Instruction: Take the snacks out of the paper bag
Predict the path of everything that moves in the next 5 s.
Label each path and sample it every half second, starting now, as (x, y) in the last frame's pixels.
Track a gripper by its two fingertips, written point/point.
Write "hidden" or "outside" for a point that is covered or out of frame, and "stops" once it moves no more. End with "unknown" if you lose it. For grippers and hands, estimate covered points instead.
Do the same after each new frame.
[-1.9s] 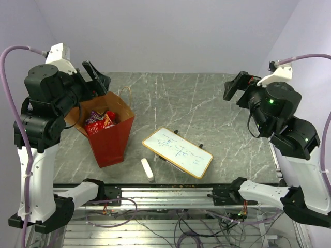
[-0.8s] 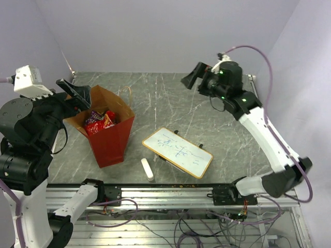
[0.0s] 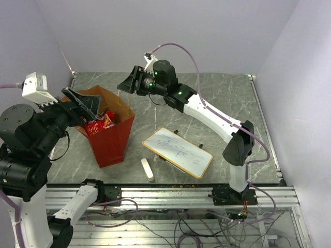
red paper bag: (103, 126) (103, 126) (102, 125) (123, 111) (137, 104) (137, 103) (136, 102) (115, 97) (121, 101) (127, 105) (128, 107)
large red snack packet: (102, 127) (101, 127) (101, 126) (121, 114) (134, 105) (134, 105) (135, 104) (114, 99) (119, 105) (125, 108) (126, 110)
purple candy packet: (94, 117) (94, 117) (93, 117) (109, 108) (125, 99) (126, 99) (126, 98) (107, 89) hidden hidden hidden
robot's left gripper: (81, 100)/(99, 95) (84, 97)/(103, 92) (89, 90)/(107, 85) (96, 79)/(114, 72) (91, 79)/(108, 70) (89, 99)/(98, 92) (97, 84)/(97, 84) (90, 61)/(90, 61) (128, 66)/(128, 66) (126, 82)/(126, 82) (125, 88)/(125, 88)
robot's right gripper: (118, 87)/(125, 89) (119, 89)/(119, 89) (126, 79)/(126, 79) (156, 68)/(157, 68) (174, 66)/(174, 67) (175, 68)/(175, 68) (175, 70)/(175, 70) (149, 82)/(150, 82) (160, 107)/(161, 108) (160, 108)/(160, 108) (169, 103)/(175, 103)

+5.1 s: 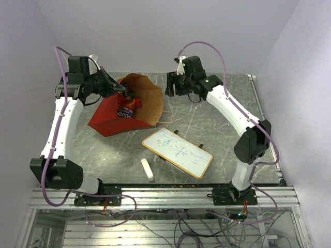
large red snack packet: (126, 111) (125, 112) (125, 113) (125, 114) (126, 113) (127, 111) (132, 107) (137, 102) (150, 94) (167, 85) (178, 87)
robot's left gripper: (125, 88)/(125, 88) (125, 90)/(125, 90) (126, 93)/(126, 93) (127, 94)/(127, 94) (127, 98)/(127, 98) (125, 99)/(125, 99) (122, 93)/(122, 93) (118, 92)/(118, 92) (117, 91)/(117, 91) (117, 91)/(117, 91) (115, 89)/(115, 89)
robot's right gripper: (166, 93)/(176, 91) (139, 106)/(150, 106) (131, 108)/(142, 113) (129, 107)/(137, 112) (131, 108)/(132, 108) (132, 104)/(132, 104) (134, 98)/(134, 99) (137, 93)/(137, 93) (150, 81)/(150, 81) (175, 68)/(176, 68) (199, 66)/(199, 66)

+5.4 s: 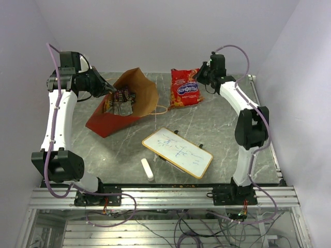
red paper bag: (124, 104) (124, 104) (123, 104) (123, 105) (125, 107) (127, 110) (127, 110) (126, 108) (121, 101) (120, 108) (120, 111)
large red snack packet: (186, 88) (193, 88) stops
small silver snack packet: (123, 108) (123, 108) (123, 107) (122, 107) (123, 109) (124, 112) (124, 112) (125, 112) (122, 108) (120, 111) (117, 115)
purple candy packet: (125, 95) (125, 95) (125, 95) (126, 95) (127, 96) (128, 98) (128, 98) (128, 98) (127, 94) (127, 97) (124, 102)
robot's left gripper: (115, 89)/(115, 89) (115, 91)/(115, 91) (116, 92)/(116, 92) (118, 98)/(118, 98) (120, 101)/(120, 101) (127, 94)/(127, 94) (127, 82)/(127, 82) (126, 73)/(126, 73) (130, 58)/(130, 58) (127, 83)/(127, 83) (120, 91)/(120, 91)
robot's right gripper: (194, 77)/(194, 77) (207, 81)/(213, 84) (201, 83)/(214, 90) (178, 107)/(189, 115) (167, 102)/(178, 108) (163, 108)/(172, 113) (155, 119)/(164, 121) (156, 124)/(160, 124) (145, 124)/(146, 124) (140, 131)/(142, 131) (151, 116)/(161, 113)

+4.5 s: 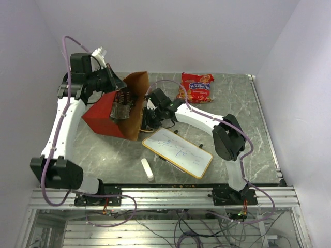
red paper bag: (120, 109) (120, 111) (119, 113) (119, 113) (119, 114) (120, 118) (120, 118) (121, 116) (129, 110) stops
small silver snack packet: (120, 111) (117, 116) (116, 117) (116, 117) (115, 118) (118, 121) (117, 121) (120, 114) hidden (135, 102) (144, 95)
purple candy packet: (127, 97) (124, 102) (123, 103) (123, 104) hidden hidden hidden hidden hidden hidden (134, 105)
robot's left gripper: (125, 85)/(125, 85) (120, 92)/(120, 92) (121, 94)/(121, 94) (121, 94)/(121, 94) (121, 93)/(121, 93) (125, 91)/(125, 91) (125, 91)/(125, 91) (124, 89)/(124, 89) (134, 73)/(134, 73) (129, 93)/(129, 93) (129, 93)/(129, 93)
robot's right gripper: (141, 131)/(144, 131) (151, 114)/(162, 111) (132, 118)/(140, 110) (124, 122)/(127, 110) (121, 123)/(123, 110) (120, 124)/(121, 110) (120, 125)/(121, 113) (125, 105)/(125, 105) (138, 98)/(138, 97) (137, 99)/(138, 99) (146, 96)/(146, 95)

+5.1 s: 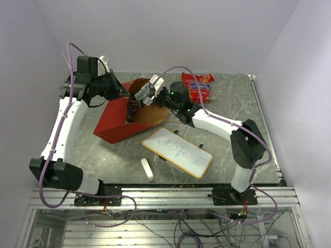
red paper bag: (130, 111) (130, 111) (131, 111) (132, 110) (132, 110) (132, 110) (132, 110) (132, 109) (129, 101) (127, 107) (127, 110)
small silver snack packet: (145, 94) (172, 86) (218, 89) (219, 95) stops
purple candy packet: (134, 105) (134, 105) (134, 104) (136, 104) (136, 104) (136, 104) (135, 104) (135, 102) (138, 97) (141, 101) (140, 103)
robot's left gripper: (130, 94)/(130, 94) (130, 100)/(130, 100) (130, 97)/(130, 97) (128, 95)/(128, 95) (128, 94)/(128, 94) (129, 92)/(129, 92) (129, 87)/(129, 87) (133, 72)/(133, 72) (135, 68)/(135, 68) (126, 91)/(126, 91) (132, 93)/(132, 93)
robot's right gripper: (148, 95)/(148, 94) (174, 87)/(175, 86) (226, 92)/(226, 92) (221, 96)/(221, 96) (215, 98)/(228, 100) (181, 91)/(193, 94) (164, 110)/(171, 113) (163, 111)/(163, 112) (150, 114)/(151, 114) (157, 118)/(165, 118) (144, 123)/(149, 114)

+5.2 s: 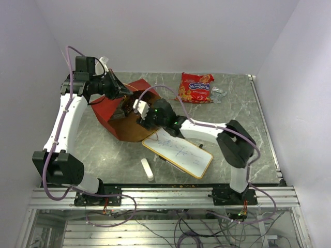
purple candy packet: (140, 103) hidden hidden hidden (138, 106) (147, 109) (175, 111) (199, 112) hidden hidden hidden
robot's left gripper: (132, 93)/(132, 93) (133, 90)/(133, 90) (135, 91)/(135, 91) (135, 91)/(135, 91) (135, 86)/(135, 86) (136, 85)/(136, 85) (136, 93)/(136, 93) stops
robot's right gripper: (138, 122)/(142, 114) (139, 111)/(143, 103) (141, 104)/(144, 99) (141, 104)/(141, 104) (139, 107)/(139, 107) (148, 115)/(148, 114) (190, 110)/(191, 110) (199, 121)/(199, 121) (192, 115)/(192, 115) (190, 117)/(200, 116) (164, 128)/(171, 119)

